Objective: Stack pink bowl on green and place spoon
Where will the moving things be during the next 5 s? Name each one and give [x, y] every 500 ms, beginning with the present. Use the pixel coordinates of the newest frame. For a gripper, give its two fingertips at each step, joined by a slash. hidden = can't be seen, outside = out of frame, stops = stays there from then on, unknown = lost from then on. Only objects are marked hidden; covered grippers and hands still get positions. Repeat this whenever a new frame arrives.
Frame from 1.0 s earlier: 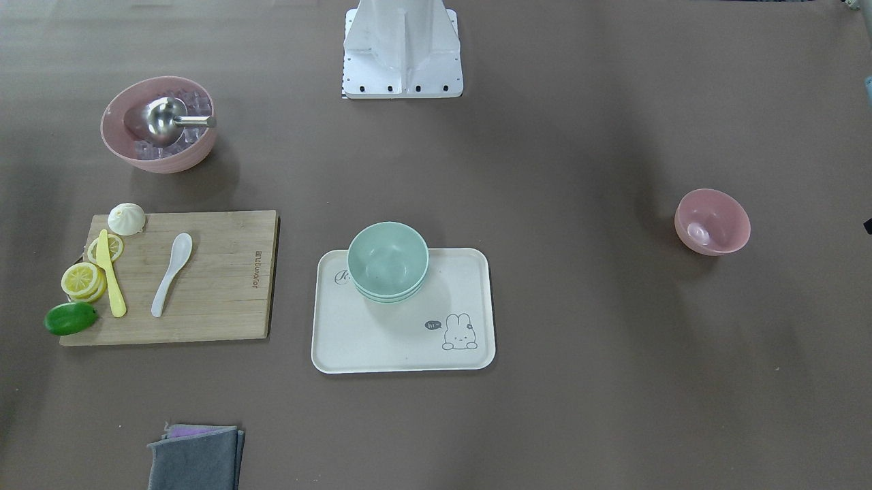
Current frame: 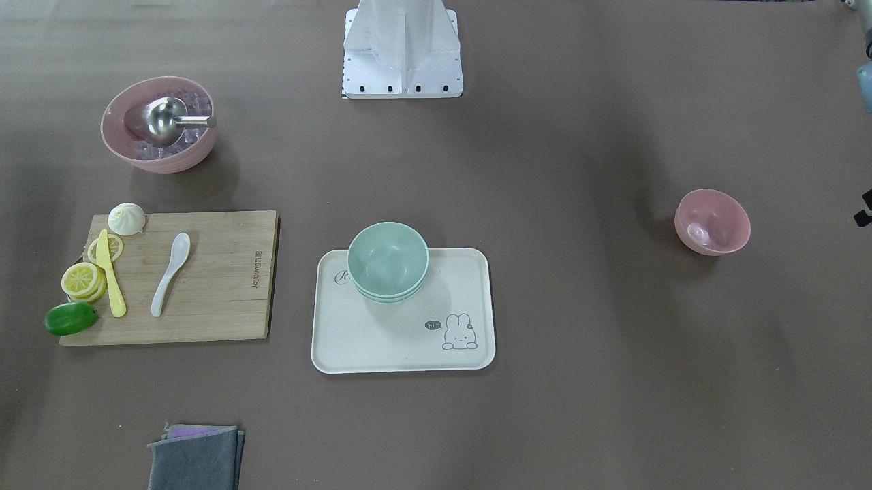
small pink bowl: [713, 222] [713, 222] [713, 222] [713, 222] [711, 222] [700, 220] [611, 220] [522, 219] [433, 218] [403, 230] [375, 242]
robot's left gripper: outside/[859, 223] outside/[848, 218] [864, 219]/[815, 212] [796, 225]/[751, 218] [767, 228]/[728, 222] [738, 227]/[728, 226] [677, 231]/[676, 231] [567, 234]/[565, 234] [476, 221]/[474, 221] [426, 227]/[424, 226] [418, 243]/[416, 243]
robot's right gripper: outside outside outside [20, 291]/outside [42, 289]/outside [76, 288]/[19, 297] [116, 289]/[62, 296] [169, 280]/[118, 282] [196, 280]/[146, 280] [203, 281]/[154, 281] [206, 281]/[156, 281]

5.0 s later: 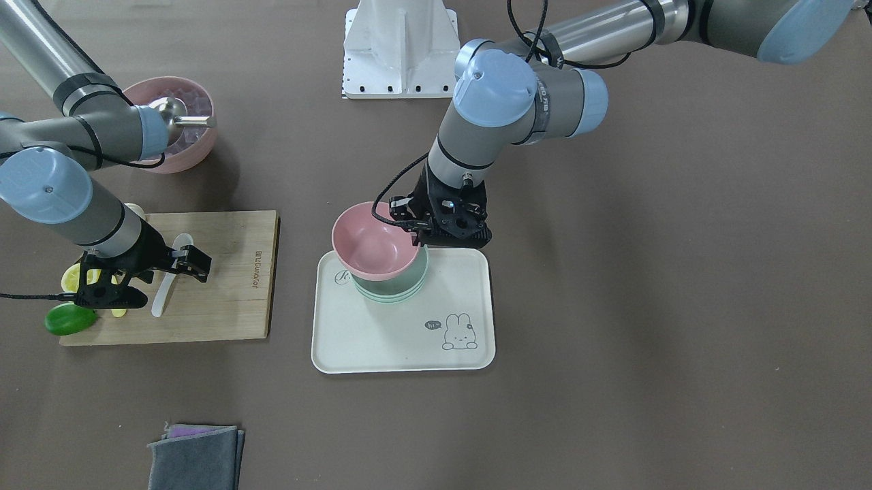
small pink bowl: [375, 241] [386, 254] stops
white spoon: [172, 271] [172, 271] [206, 280] [257, 286] [343, 282] [373, 271] [368, 263] stops
robot's left gripper: [418, 242]/[416, 242] [431, 250]/[409, 247] [497, 237]/[446, 231] [555, 222]/[505, 215] [609, 223]/[560, 214] [615, 224]/[566, 215] [663, 224]/[615, 215] [852, 218]/[795, 203] outside/[863, 195] stops
robot's right gripper: [206, 281]/[156, 281] [204, 281]/[159, 281] [194, 286]/[188, 286] [268, 300]/[264, 300] [364, 287]/[360, 286] [353, 283]/[317, 277] [125, 317]/[68, 317] outside outside stops

